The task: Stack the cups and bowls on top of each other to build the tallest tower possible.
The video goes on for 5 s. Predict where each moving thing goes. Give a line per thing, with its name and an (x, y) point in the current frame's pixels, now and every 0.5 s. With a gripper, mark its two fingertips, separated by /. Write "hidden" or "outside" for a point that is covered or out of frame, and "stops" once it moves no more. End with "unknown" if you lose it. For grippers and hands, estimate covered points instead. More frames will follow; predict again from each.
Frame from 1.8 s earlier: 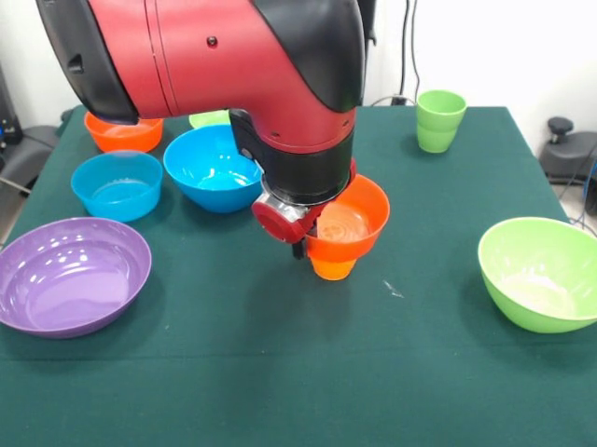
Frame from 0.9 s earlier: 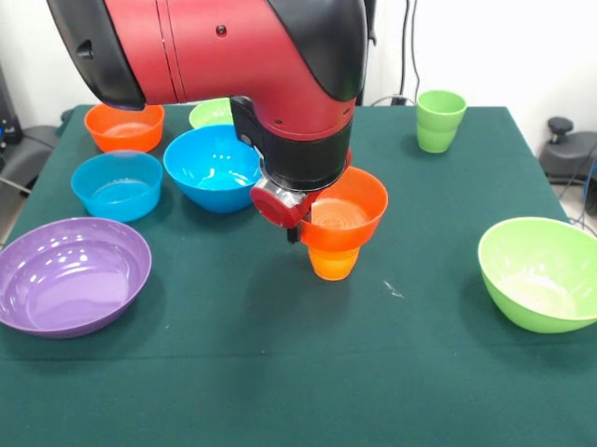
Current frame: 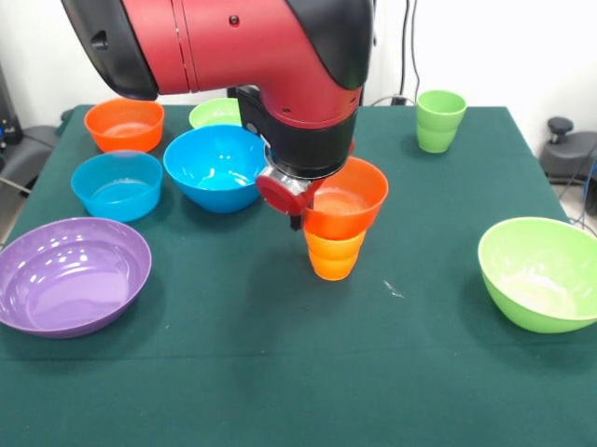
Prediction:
orange bowl: (341, 197) (338, 190) (334, 186) (339, 186) (351, 189) (356, 192) (355, 193) (354, 195) (353, 198) (347, 202) (340, 205)
gripper: (305, 222)/(305, 222) (303, 214)/(303, 214) (298, 208)/(298, 208) (303, 211)/(303, 211) (319, 214)/(319, 214) (322, 217)/(322, 217) (322, 219)/(322, 219) (321, 220)/(321, 220) (318, 223)/(318, 223) (313, 229)/(313, 229) (306, 233)/(306, 233)

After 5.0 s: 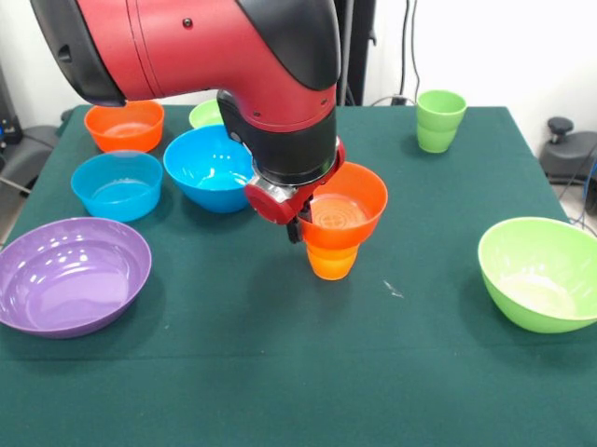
orange bowl: (340, 205) (336, 209) (335, 209) (335, 210) (335, 210) (338, 212) (360, 217) (395, 224) (393, 231) (344, 170) (359, 116)
gripper: (305, 233)/(305, 233) (301, 237)/(301, 237) (299, 238)/(299, 238) (299, 238)/(299, 238) (299, 239)/(299, 239) (302, 241)/(302, 241) (324, 246)/(324, 246) (357, 251)/(357, 251) (353, 257)/(353, 257) (319, 204)/(319, 204) (339, 143)/(339, 143)

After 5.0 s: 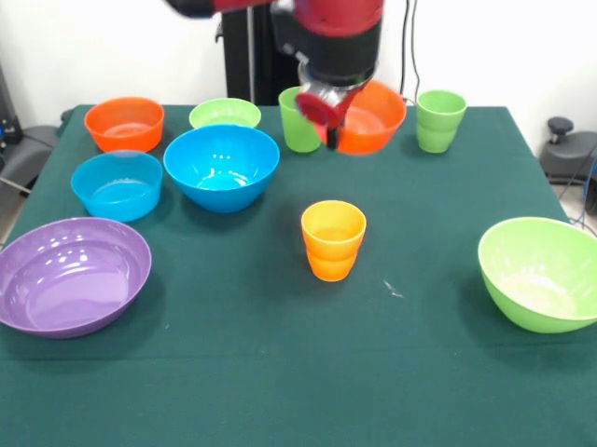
orange bowl: (359, 116) (383, 52) hidden hidden (411, 59) (416, 82) (408, 94) (396, 94) (379, 93) (368, 93) (385, 106)
gripper: (343, 132)/(343, 132) (372, 52)/(372, 52) outside outside (395, 75)/(395, 75) (402, 104)/(402, 104) (392, 116)/(392, 116) (378, 115)/(378, 115) (339, 117)/(339, 117) (344, 117)/(344, 117) (365, 137)/(365, 137)

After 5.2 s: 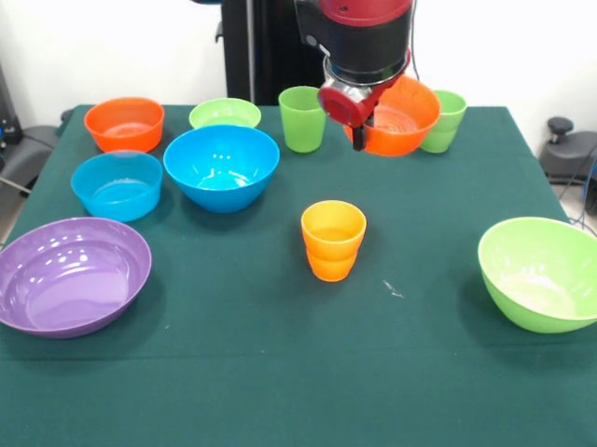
orange bowl: (392, 115) (397, 121) (392, 139) (395, 143) (398, 135) (373, 134) (336, 138) (306, 140) (315, 153) (329, 164) (332, 165)
gripper: (366, 139)/(366, 139) (371, 149)/(371, 149) (363, 166)/(363, 166) (365, 175)/(365, 175) (368, 169)/(368, 169) (360, 164)/(360, 164) (310, 172)/(310, 172) (275, 175)/(275, 175) (285, 184)/(285, 184) (307, 199)/(307, 199) (309, 199)/(309, 199)

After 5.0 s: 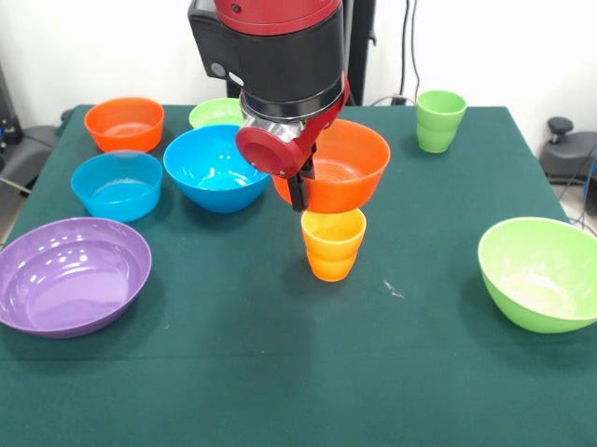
orange bowl: (332, 165) (333, 165) (350, 166) (358, 172) (357, 172) (358, 173) (357, 174) (354, 175) (347, 178) (339, 187) (337, 191)
gripper: (309, 199)/(309, 199) (310, 199)/(310, 199) (332, 200)/(332, 200) (340, 204)/(340, 204) (339, 204)/(339, 204) (340, 205)/(340, 205) (340, 207)/(340, 207) (337, 209)/(337, 209) (326, 210)/(326, 210) (315, 225)/(315, 225) (314, 227)/(314, 227)

